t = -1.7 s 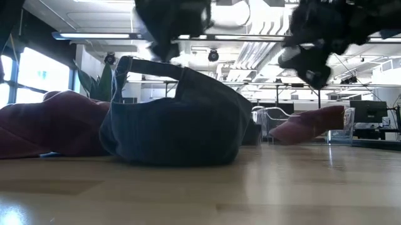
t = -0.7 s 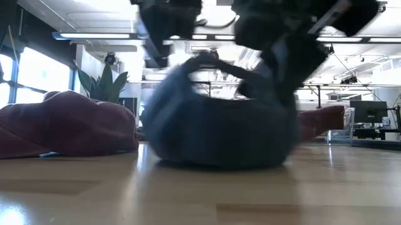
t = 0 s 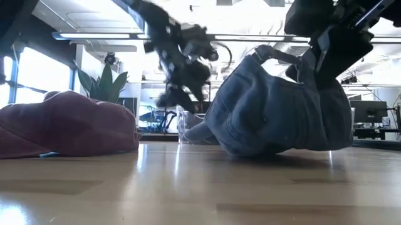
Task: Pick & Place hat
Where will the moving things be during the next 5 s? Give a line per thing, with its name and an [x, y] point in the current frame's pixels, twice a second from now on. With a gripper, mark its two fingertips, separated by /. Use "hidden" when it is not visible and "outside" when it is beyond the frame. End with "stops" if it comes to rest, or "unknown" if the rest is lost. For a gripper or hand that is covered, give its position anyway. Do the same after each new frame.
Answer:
blue denim baseball cap: [277, 108] [270, 107] [271, 99] [275, 90] [278, 79] [279, 79] [278, 89] [276, 85] [275, 85] [273, 84] [262, 105]
robot's left gripper: [197, 114]/[204, 104] [209, 124]/[224, 108] [232, 140]/[245, 125] [252, 100]/[252, 99] [251, 65]/[251, 65] [256, 57]/[256, 57] [263, 48]/[263, 48] [261, 48]/[261, 48] [273, 31]/[273, 31] [265, 39]/[266, 39] [253, 77]/[253, 77]
robot's right gripper: [315, 88]/[314, 89] [303, 86]/[303, 87] [300, 79]/[300, 80] [308, 68]/[303, 77] [280, 39]/[279, 40] [271, 94]/[271, 94] [266, 108]/[267, 108] [272, 50]/[272, 50] [265, 89]/[265, 89] [264, 87]/[264, 87] [277, 90]/[277, 90]

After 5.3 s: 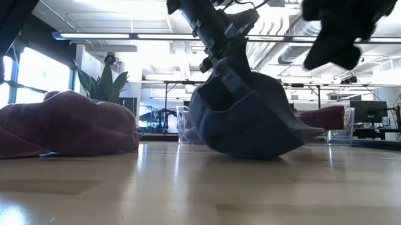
blue denim baseball cap: [251, 113] [251, 89] [249, 81] [239, 83] [229, 86] [225, 53] [220, 22] [217, 8] [219, 5] [216, 19] [220, 80]
robot's left gripper: [249, 80]/[250, 79] [257, 51]/[257, 51] [259, 47]/[259, 47] [241, 30]/[241, 23] [207, 2]/outside outside [218, 7]/[219, 6] [226, 29]/[227, 29] [196, 17]/[196, 17] outside outside
robot's right gripper: [305, 68]/[305, 70] [338, 79]/[336, 92] [313, 54]/[311, 64] [305, 70]/[305, 71] [286, 70]/[287, 71] [271, 51]/[272, 52] [270, 15]/[270, 15] outside outside [266, 17]/[266, 17] [271, 63]/[271, 64]

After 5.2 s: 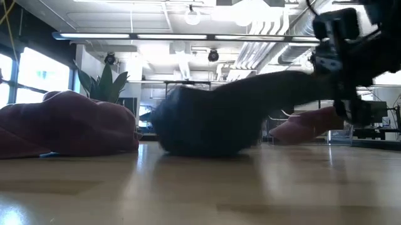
blue denim baseball cap: [224, 115] [254, 125] [254, 120] [247, 119] [246, 119] [248, 119] [252, 122] [259, 127] [265, 131] [258, 133] [241, 133]
robot's left gripper: outside [177, 5]/[177, 5] [181, 5]/[181, 5] [173, 24]/[173, 24] [174, 26]/[174, 26] [210, 41]/[210, 41] [213, 68]/[213, 68] [215, 58]/[215, 58] [215, 49]/[215, 49] [248, 83]/[248, 83] [197, 137]/[197, 137]
robot's right gripper: [293, 100]/[293, 101] [306, 100]/[306, 102] [266, 70]/[266, 79] [372, 114]/[365, 120] [301, 105]/[301, 106] [280, 58]/[270, 74] [272, 74]/[271, 75] [288, 124]/[289, 124] [276, 107]/[285, 116] [267, 34]/[270, 51] [279, 43]/[283, 58]

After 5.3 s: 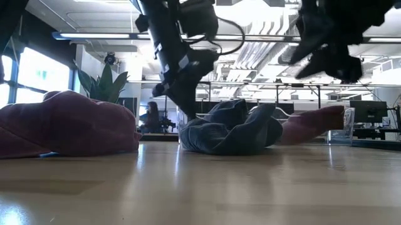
blue denim baseball cap: [231, 133] [231, 133] [230, 133] [227, 133] [228, 133] [219, 124] [211, 134] [211, 134] [224, 135] [252, 129] [258, 134]
robot's left gripper: [194, 117]/[194, 117] [217, 96]/[217, 96] [224, 114]/[230, 108] [219, 133]/[224, 130] [222, 126]/[223, 126] [212, 102]/[212, 102] [201, 123]/[203, 123] [170, 107]/[173, 104] [217, 124]/[217, 124] [237, 95]/[237, 95] [234, 112]/[240, 104]
robot's right gripper: [290, 67]/[296, 80] [284, 98]/[298, 115] [277, 44]/[287, 75] [266, 37]/[274, 68] [285, 10]/[289, 50] [286, 39]/[295, 65] [280, 57]/[290, 80] [276, 52]/[286, 76] [280, 48]/[289, 73] [280, 66]/[292, 89] [304, 129]/[321, 140]

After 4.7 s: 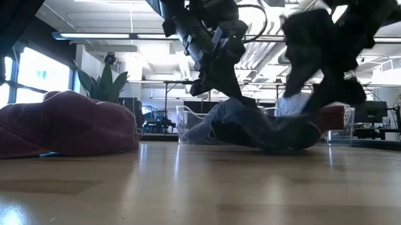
blue denim baseball cap: [263, 127] [258, 134] [258, 134] [268, 135] [282, 136] [282, 136] [282, 136] [273, 136] [266, 135] [260, 134] [259, 132]
robot's left gripper: [238, 98]/[239, 97] [223, 116]/[234, 105] [209, 118]/[219, 117] [183, 124]/[191, 130] [208, 107]/[214, 107] [245, 98]/[252, 100] [242, 113]/[245, 113] [232, 113]/[232, 113] [212, 114]/[212, 114] [216, 114]/[217, 114] [208, 111]/[208, 111]
robot's right gripper: [286, 100]/[301, 117] [326, 129]/[341, 137] [285, 69]/[291, 81] [314, 146]/[318, 147] [314, 106]/[315, 106] [298, 94]/[298, 95] [300, 93]/[300, 94] [305, 123]/[306, 124] [337, 152]/[337, 152] [282, 90]/[283, 90] [257, 149]/[257, 149]

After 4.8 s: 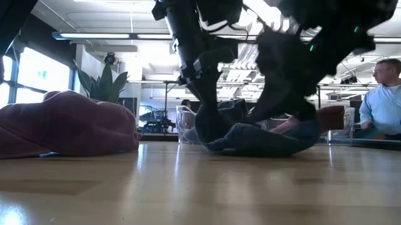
blue denim baseball cap: [256, 133] [263, 130] [254, 131] [243, 132] [238, 132] [258, 132] [266, 131] [264, 129] [289, 88] [297, 117] [294, 128]
robot's left gripper: [214, 112]/[214, 112] [206, 107]/[206, 107] [216, 104]/[216, 104] [199, 109]/[199, 109] [183, 98]/[187, 95] [176, 87]/[177, 85] [195, 73]/[190, 68] [159, 76]/[152, 72] [189, 41]/[189, 32] [183, 33]/[184, 23] [181, 36]/[181, 25]
robot's right gripper: [251, 123]/[251, 123] [298, 151]/[298, 151] [254, 117]/[254, 117] [262, 149]/[262, 149] [259, 125]/[259, 125] [293, 125]/[293, 125] [316, 138]/[301, 135] [281, 152]/[280, 151] [286, 42]/[286, 43] [272, 23]/[271, 25] [254, 76]/[255, 99]

